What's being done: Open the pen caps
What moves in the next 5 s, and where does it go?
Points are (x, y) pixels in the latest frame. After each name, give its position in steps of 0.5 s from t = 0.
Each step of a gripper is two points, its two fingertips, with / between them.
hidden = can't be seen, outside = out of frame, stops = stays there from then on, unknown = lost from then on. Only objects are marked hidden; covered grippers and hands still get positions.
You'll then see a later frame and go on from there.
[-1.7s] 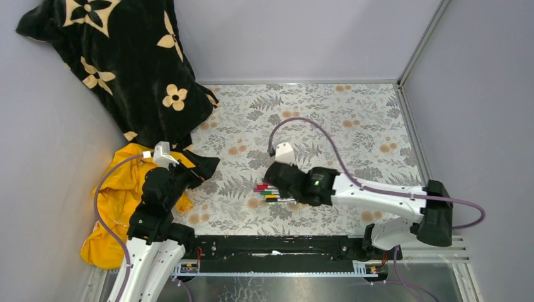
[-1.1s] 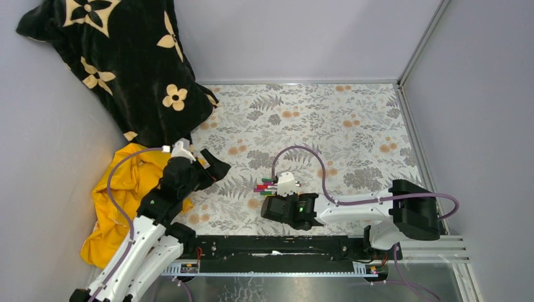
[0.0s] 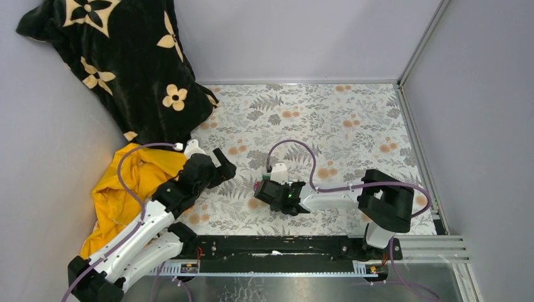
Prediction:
green marker with white barrel: (282, 177) hidden hidden hidden hidden (290, 155) (290, 155) (290, 155) (290, 155) stops
green pen cap: (267, 177) hidden hidden hidden hidden (276, 148) (276, 148) (276, 148) (277, 148) (277, 147) (284, 141)
white marker with red cap: (275, 183) (277, 172) (279, 166) (281, 162) stops
white marker with purple cap: (272, 187) (275, 176) (275, 169) (277, 164) stops
robot's left gripper: (215, 176)/(235, 167) (223, 179)/(243, 172) (229, 180)/(249, 174) (229, 178)/(250, 171) (230, 177)/(248, 168) (236, 176)/(254, 165) (240, 171)/(257, 159) (239, 168)/(255, 155) stops
robot's right gripper: (275, 201)/(276, 201) (276, 188)/(277, 188) (274, 174)/(275, 174) (271, 165)/(272, 165) (266, 150)/(288, 145) (283, 143)/(296, 138) (289, 155)/(300, 150) (290, 155)/(300, 150) (290, 155)/(300, 150) (290, 156)/(297, 153) (292, 155)/(293, 154)

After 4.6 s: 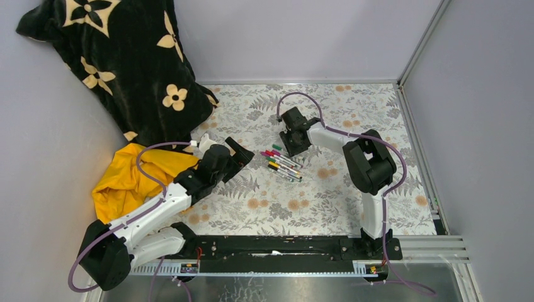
green pen cap: (277, 147) (286, 139) (289, 133) (284, 144) (277, 145) (275, 146) hidden hidden hidden hidden hidden
robot's left gripper: (237, 167)/(252, 154) (238, 169)/(253, 155) (249, 160)/(264, 147) (265, 157)/(278, 146) (273, 156)/(281, 149) (276, 151)/(282, 145) (278, 149)/(278, 149) (278, 149)/(278, 149) (277, 147)/(277, 147) (276, 145)/(276, 144) (280, 141)/(280, 141)
robot's right gripper: (291, 155)/(296, 153) (293, 155)/(293, 155) (296, 150)/(296, 150) (290, 161)/(290, 161) (283, 163)/(283, 163) (280, 169)/(281, 169) (280, 168)/(281, 168) (278, 170)/(282, 169) (274, 164)/(275, 164) (276, 163)/(276, 163) (279, 161)/(279, 161)

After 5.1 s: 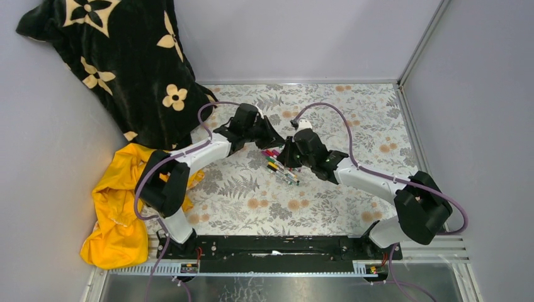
green marker with white barrel: (287, 157) (295, 182) (317, 167) (331, 158) stops
robot's left gripper: (281, 140)/(281, 140) (251, 122)/(251, 122) (242, 133)/(242, 133) (237, 144)/(242, 142) (235, 144)/(242, 140) (234, 132)/(242, 127) (232, 145)/(244, 137) (236, 151)/(250, 140) stops
robot's right gripper: (280, 160)/(280, 160) (289, 183)/(289, 183) (316, 166)/(316, 166) (329, 159)/(330, 159) (329, 154)/(335, 155) (326, 140)/(335, 141) (295, 155)/(304, 152) (287, 161)/(295, 157) (285, 161)/(293, 157) (286, 161)/(293, 158) (289, 160)/(289, 160)

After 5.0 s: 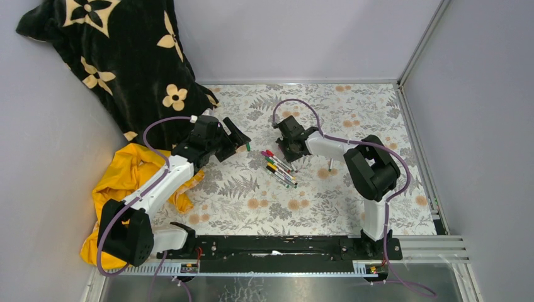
magenta marker with white barrel: (290, 160) (293, 163) (290, 156) (285, 155) (285, 155) (285, 155) (284, 155) (283, 157) (289, 167) (304, 167) (320, 163)
magenta pen cap: (281, 148) (284, 148) (281, 143) (276, 143) (276, 143) (276, 143) hidden hidden (255, 135) (243, 140) (237, 150)
robot's left gripper: (236, 150)/(249, 139) (244, 152)/(257, 141) (261, 150)/(273, 141) (270, 151)/(280, 141) (274, 148)/(278, 144) (276, 145)/(277, 145) (276, 143)/(277, 143) (272, 142)/(273, 141) (250, 126)/(251, 125) (238, 143)/(239, 142) (233, 150)/(239, 147)
robot's right gripper: (289, 160)/(289, 160) (292, 163)/(292, 163) (288, 156)/(288, 156) (280, 158)/(280, 158) (280, 159)/(280, 159) (279, 160)/(279, 160) (275, 159)/(280, 157) (275, 157)/(275, 157) (286, 173)/(286, 173) (304, 161)/(304, 161) (321, 159)/(321, 159)

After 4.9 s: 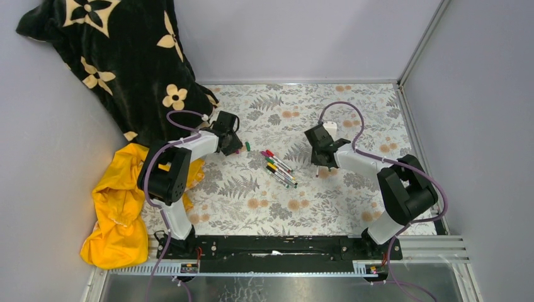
robot's left gripper: (233, 150)/(239, 147) (232, 150)/(238, 147) (231, 144)/(239, 138) (235, 151)/(248, 141) (236, 151)/(247, 140) stops
robot's right gripper: (319, 160)/(319, 160) (323, 159)/(327, 160) (315, 152)/(323, 152) (283, 159)/(292, 155) stops

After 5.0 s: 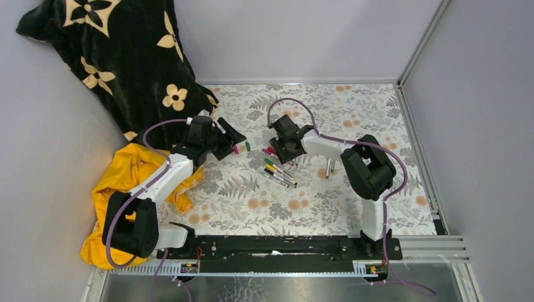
robot's left gripper: (234, 149)/(245, 137) (234, 149)/(245, 138) (234, 149)/(245, 138) (234, 150)/(245, 139) (235, 149)/(246, 138) (240, 151)/(251, 140) (260, 148)/(271, 138) (268, 151)/(278, 142) (271, 146)/(276, 141) (273, 145)/(276, 142) (275, 143)/(275, 143)

